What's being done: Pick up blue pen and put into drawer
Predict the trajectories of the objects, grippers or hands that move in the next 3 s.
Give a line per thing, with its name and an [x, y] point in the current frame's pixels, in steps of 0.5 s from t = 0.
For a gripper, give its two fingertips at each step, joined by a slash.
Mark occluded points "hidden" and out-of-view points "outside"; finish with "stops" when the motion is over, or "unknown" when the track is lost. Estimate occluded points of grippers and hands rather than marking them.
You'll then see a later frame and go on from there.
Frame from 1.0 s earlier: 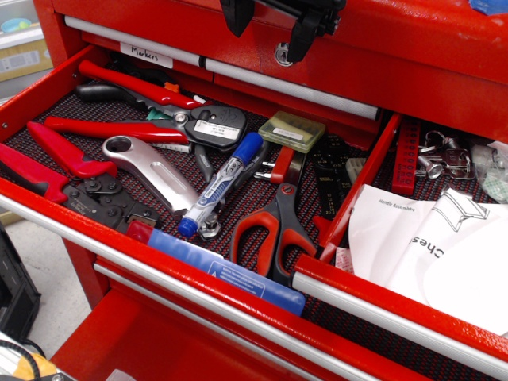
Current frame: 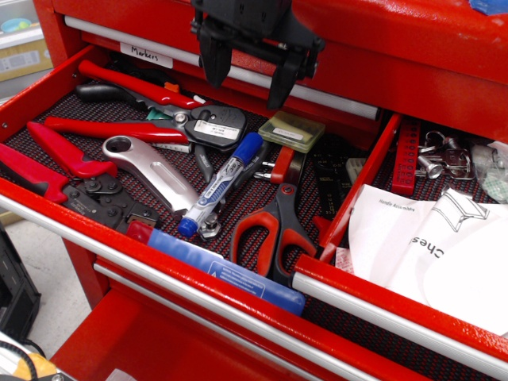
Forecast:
blue and white marker pen: [220, 185] [220, 185] [220, 185] [225, 172] [233, 150] [345, 125] [495, 161]
black robot gripper: [215, 87]/[273, 110] [195, 140]/[249, 164] [184, 169]/[237, 192] [195, 173]/[238, 192] [214, 168]/[242, 180] [326, 145]/[364, 152] [472, 190]/[506, 198]

